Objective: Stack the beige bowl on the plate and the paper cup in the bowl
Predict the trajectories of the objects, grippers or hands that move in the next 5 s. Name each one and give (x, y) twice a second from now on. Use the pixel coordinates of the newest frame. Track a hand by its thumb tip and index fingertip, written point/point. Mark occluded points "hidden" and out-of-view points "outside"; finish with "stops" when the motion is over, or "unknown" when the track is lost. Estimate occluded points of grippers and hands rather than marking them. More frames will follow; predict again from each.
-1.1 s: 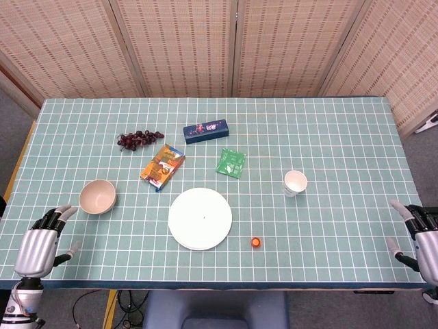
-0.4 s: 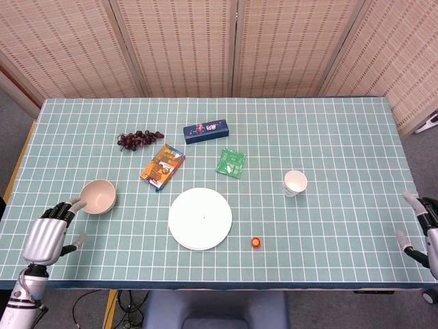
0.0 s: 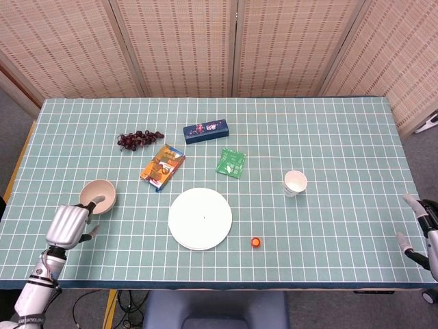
beige bowl: (98, 197) (98, 197) (98, 197) (98, 195) (107, 193) (160, 200) (195, 209) (199, 211) (200, 214) stops
left robot hand: (99, 226)/(104, 198) (102, 222)/(102, 201) (103, 218)/(103, 201) (102, 214)/(102, 203) (109, 212)/(108, 203) (155, 220)/(158, 210) (188, 228)/(193, 217) (192, 229)/(199, 218) (188, 233)/(197, 216) (156, 235)/(164, 209) (98, 230)/(99, 203)
right robot hand: (398, 234)/(404, 196) (400, 236)/(408, 197) (401, 236)/(408, 197) (400, 235)/(407, 197) (399, 234)/(405, 196) (398, 232)/(405, 195) (403, 235)/(410, 197) (406, 236)/(413, 197) (407, 236)/(415, 197) (403, 234)/(407, 195) (386, 227)/(384, 189)

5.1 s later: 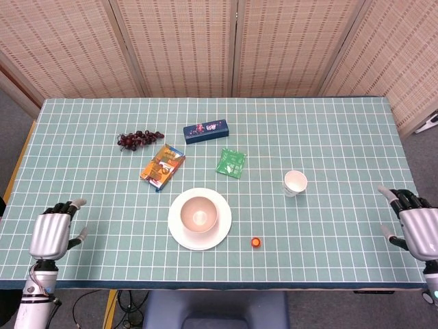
white paper cup: (295, 184) (295, 184) (295, 184) (295, 184) (279, 185) (241, 195) (200, 207) (197, 212) stops
left robot hand: (86, 230)/(86, 202) (73, 230)/(70, 203) (72, 233)/(68, 205) (70, 236)/(66, 207) (69, 235)/(65, 207) (67, 236)/(63, 208) (65, 238)/(62, 209) (64, 239)/(61, 210) (63, 237)/(60, 208) (65, 234)/(62, 205) (68, 236)/(65, 207)
right robot hand: (383, 226)/(379, 188) (337, 216)/(327, 168) (303, 203)/(287, 161) (293, 198)/(280, 168) (279, 200)/(265, 173) (244, 209)/(225, 184) (207, 220)/(183, 198) (207, 227)/(178, 205) (218, 214)/(188, 183) (295, 195)/(281, 161) (366, 212)/(365, 176)

